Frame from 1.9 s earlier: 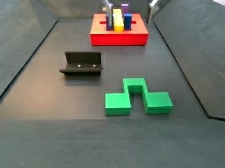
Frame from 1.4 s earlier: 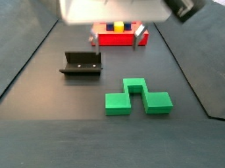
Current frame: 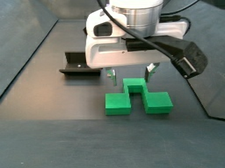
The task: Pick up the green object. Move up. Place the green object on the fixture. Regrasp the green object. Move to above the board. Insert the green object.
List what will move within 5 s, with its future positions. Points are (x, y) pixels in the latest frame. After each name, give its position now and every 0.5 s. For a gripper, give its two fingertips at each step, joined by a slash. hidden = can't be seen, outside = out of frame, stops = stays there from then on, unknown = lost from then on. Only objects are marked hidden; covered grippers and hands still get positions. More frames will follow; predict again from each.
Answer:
green arch-shaped block: (137, 98) (137, 98) (137, 98) (137, 98) (137, 98) (139, 98) (141, 99) (143, 96) (146, 87) (139, 76) (124, 64)
gripper: (114, 82)/(144, 80) (114, 85)/(143, 83) (115, 83)/(144, 82) (118, 87)/(146, 85) (123, 86)/(140, 85) (128, 86)/(140, 85) (127, 86)/(140, 85) (130, 88)/(143, 87) (132, 75)/(146, 74) (130, 69)/(144, 68) (112, 48)/(127, 47)

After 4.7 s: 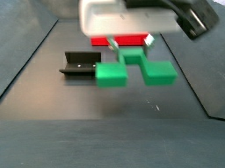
green arch-shaped block: (135, 69) (116, 61) (103, 60) (94, 48) (88, 48) (82, 48) (79, 54) (80, 56) (81, 58) stops
gripper: (122, 58)/(137, 58) (106, 47)/(121, 47) (94, 44)/(109, 44) (87, 33)/(101, 33) (83, 28)/(96, 27) (76, 35)/(88, 36) (73, 40)/(85, 39) (75, 44)/(86, 43) (65, 41)/(91, 40) (56, 20)/(85, 20) (62, 12)/(88, 8)

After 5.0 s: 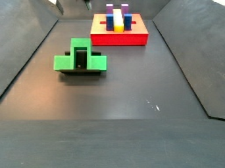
green arch-shaped block: (81, 58) (81, 58) (81, 58) (81, 58) (81, 58) (81, 58) (81, 58) (81, 57) (82, 57) (83, 55) (83, 54)
gripper: (62, 12)/(88, 8) (63, 15)/(88, 9) (56, 16)/(82, 13) (57, 26)/(86, 22) (62, 35)/(89, 33) (67, 36)/(93, 35) (68, 37)/(94, 36) (67, 42)/(93, 41) (70, 49)/(95, 47) (78, 46)/(89, 46) (78, 46)/(89, 45)

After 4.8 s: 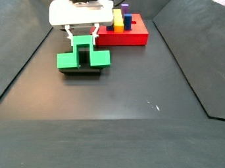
green arch-shaped block: (84, 54) (83, 53) (79, 34) (74, 8) hidden hidden hidden hidden hidden (117, 0) (119, 1)
gripper: (77, 46)/(89, 45) (77, 46)/(88, 45) (75, 36)/(87, 35) outside outside outside outside outside outside outside outside

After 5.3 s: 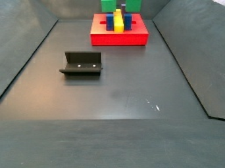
green arch-shaped block: (121, 1) (119, 2) (119, 2) (117, 2) (117, 5) (118, 6) (120, 7) (118, 10) stops
gripper: outside outside outside outside outside outside outside (112, 1)/(121, 1) (112, 4)/(121, 4) stops

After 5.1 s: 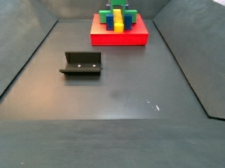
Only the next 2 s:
green arch-shaped block: (118, 12) (118, 12) (118, 13) (118, 16) (118, 21)
gripper: (113, 3)/(121, 3) (113, 4)/(121, 4) (113, 5)/(121, 5) (112, 10)/(121, 10) (113, 15)/(121, 15)

